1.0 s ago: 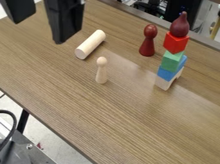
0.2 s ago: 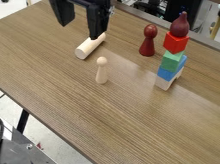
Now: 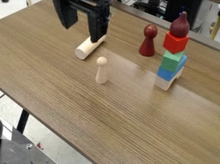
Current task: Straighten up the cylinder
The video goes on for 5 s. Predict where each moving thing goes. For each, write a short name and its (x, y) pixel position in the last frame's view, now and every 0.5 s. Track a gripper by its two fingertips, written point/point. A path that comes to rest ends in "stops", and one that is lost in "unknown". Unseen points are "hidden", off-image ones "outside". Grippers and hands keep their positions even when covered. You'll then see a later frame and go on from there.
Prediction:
light wooden cylinder: (90, 44) (90, 44) (90, 44) (90, 44) (90, 44) (91, 44) (91, 43) (91, 42) (87, 38) (80, 27) (86, 17)
black robot gripper: (67, 28)/(95, 42) (66, 30)/(88, 45) (67, 30)/(88, 42) (73, 28)/(94, 39) (78, 29)/(98, 39) (83, 31)/(101, 40) (87, 33)/(103, 41) (91, 34)/(105, 42) (91, 32)/(103, 39) (90, 22)/(100, 28) (99, 10)/(107, 14)

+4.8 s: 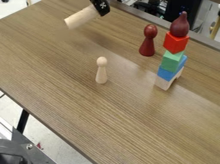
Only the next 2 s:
light wooden cylinder: (84, 16) (89, 18) (93, 20) (100, 21) (102, 22)
black robot gripper: (97, 11)/(106, 15) (100, 8)/(108, 12) (103, 5)/(110, 9) (106, 4)/(112, 7) (107, 5)/(111, 9)

